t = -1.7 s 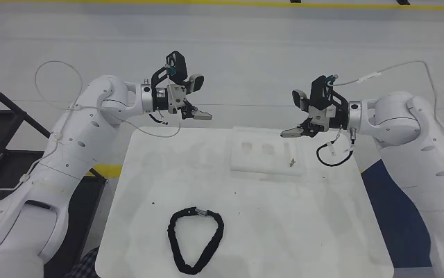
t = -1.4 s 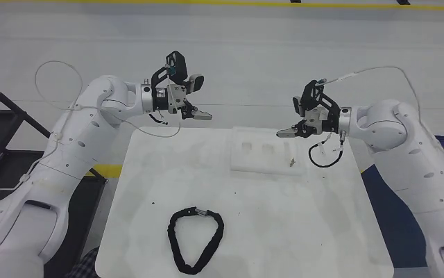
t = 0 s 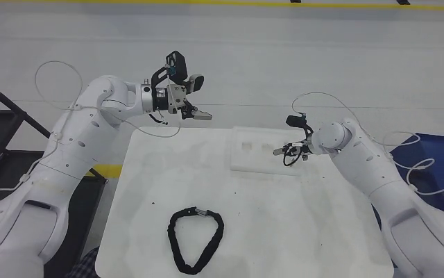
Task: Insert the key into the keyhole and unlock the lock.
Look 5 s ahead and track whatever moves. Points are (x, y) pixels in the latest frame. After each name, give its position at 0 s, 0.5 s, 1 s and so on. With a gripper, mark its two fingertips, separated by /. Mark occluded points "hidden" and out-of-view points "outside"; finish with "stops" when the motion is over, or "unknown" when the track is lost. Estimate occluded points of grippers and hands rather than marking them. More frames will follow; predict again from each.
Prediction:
small metal key: (292, 163) (292, 163) (292, 163) hidden hidden hidden hidden (285, 155) (286, 151) (291, 143) (291, 143)
robot's right gripper: (272, 152)/(301, 154) (271, 155)/(301, 155) (269, 163)/(300, 162) (284, 162)/(296, 161) (289, 163)/(292, 163) (291, 163)/(292, 163) (291, 157)/(292, 157) (286, 152)/(286, 152) (287, 149)/(288, 149) (292, 141)/(292, 141) (292, 141)/(292, 141)

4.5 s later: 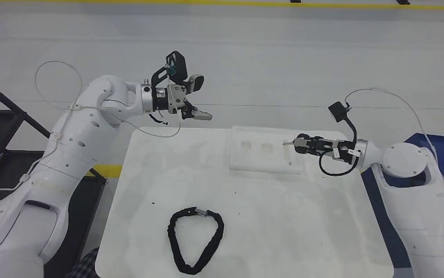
small metal key: (291, 143) (291, 143) (291, 143) (291, 143) (291, 143) (291, 143) (291, 143) (291, 143) (291, 143) (291, 143) (284, 152)
black chain lock: (196, 238) (196, 238) (196, 238) (196, 238) (196, 238) (196, 238) (196, 238) (196, 238) (196, 238) (197, 236) (203, 225)
robot's left gripper: (203, 81)/(211, 121) (203, 87)/(211, 127) (205, 127)/(209, 165) (199, 150)/(194, 190) (196, 167)/(185, 206) (196, 170)/(187, 209) (200, 191)/(187, 231) (205, 197)/(191, 236) (204, 205)/(197, 227) (204, 210)/(204, 211) (212, 198)/(212, 199)
robot's right gripper: (292, 141)/(292, 141) (292, 141)/(292, 141) (292, 141)/(292, 141) (292, 141)/(292, 141) (292, 141)/(292, 141) (292, 141)/(292, 141) (292, 141)/(292, 141) (292, 141)/(292, 141) (292, 141)/(292, 141) (292, 141)/(292, 141) (287, 149)/(287, 149)

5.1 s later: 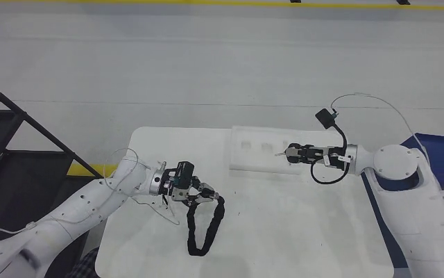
small metal key: (282, 154) (274, 161) (277, 152) (279, 153) (275, 161) (269, 168) (268, 166) (268, 165) (270, 169) (271, 173) (268, 173)
black chain lock: (205, 222) (228, 183) (237, 183) (241, 186) (246, 186) (253, 181) stops
robot's left gripper: (215, 196)/(215, 198) (231, 178)/(231, 179) (246, 172)/(246, 173) (245, 171)/(245, 173) (254, 168)/(255, 169) (259, 166)/(259, 167) (261, 167)/(261, 168) (261, 167)/(261, 169) stops
robot's right gripper: (284, 151)/(284, 152) (276, 158)/(276, 158) (281, 149)/(281, 149) (281, 149)/(281, 149) (278, 159)/(279, 159) (268, 170)/(268, 170) (268, 165)/(269, 165) (269, 164)/(269, 164) (268, 165)/(268, 165) (270, 173)/(271, 173) (269, 173)/(269, 173)

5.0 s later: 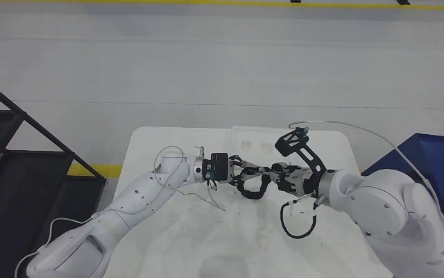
small metal key: (268, 173) (267, 173) (265, 172) (263, 172) (262, 170) (263, 165) (266, 156) (267, 152) (266, 156) (266, 162) (265, 164)
black chain lock: (253, 183) (253, 183) (252, 184) (251, 184) (251, 184) (249, 182) (248, 179) (245, 175) (244, 179) (245, 183) (246, 184)
robot's left gripper: (260, 171)/(260, 172) (261, 172)/(261, 174) (262, 172)/(262, 173) (262, 172)/(262, 174) (261, 171)/(261, 173) (257, 167)/(257, 169) (253, 159)/(253, 161) (255, 156)/(255, 158) (256, 161)/(256, 162) (260, 166)/(260, 168) (261, 167)/(261, 168)
robot's right gripper: (269, 173)/(269, 173) (269, 173)/(270, 173) (267, 172)/(267, 172) (263, 172)/(264, 172) (261, 169)/(261, 169) (254, 166)/(265, 159) (253, 185)/(277, 150) (256, 189)/(279, 152) (257, 190)/(278, 144) (252, 195)/(272, 148) (252, 198)/(270, 150)

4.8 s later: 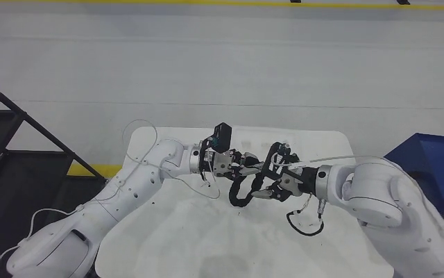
small metal key: (266, 164) (265, 165) (262, 169) (261, 169) (260, 170) (260, 170) (259, 173) (256, 184) (252, 195) stops
black chain lock: (246, 184) (246, 183) (242, 188) (241, 188) (241, 189) (244, 190) (249, 195) (244, 197) (240, 199) stops
robot's left gripper: (261, 166)/(261, 168) (258, 168)/(258, 169) (255, 172)/(255, 174) (253, 173)/(253, 174) (253, 173)/(252, 175) (253, 175)/(253, 176) (251, 175)/(251, 176) (243, 183)/(243, 184) (243, 183)/(241, 199) (245, 132)/(242, 176) (234, 85)/(235, 130)
robot's right gripper: (252, 198)/(271, 151) (261, 196)/(274, 143) (262, 185)/(268, 153) (263, 173)/(266, 159) (261, 171)/(261, 169) (257, 171)/(257, 170) (255, 176)/(262, 164) (261, 188)/(283, 149) (262, 187)/(281, 150) (270, 173)/(282, 134) (285, 136)/(294, 99)

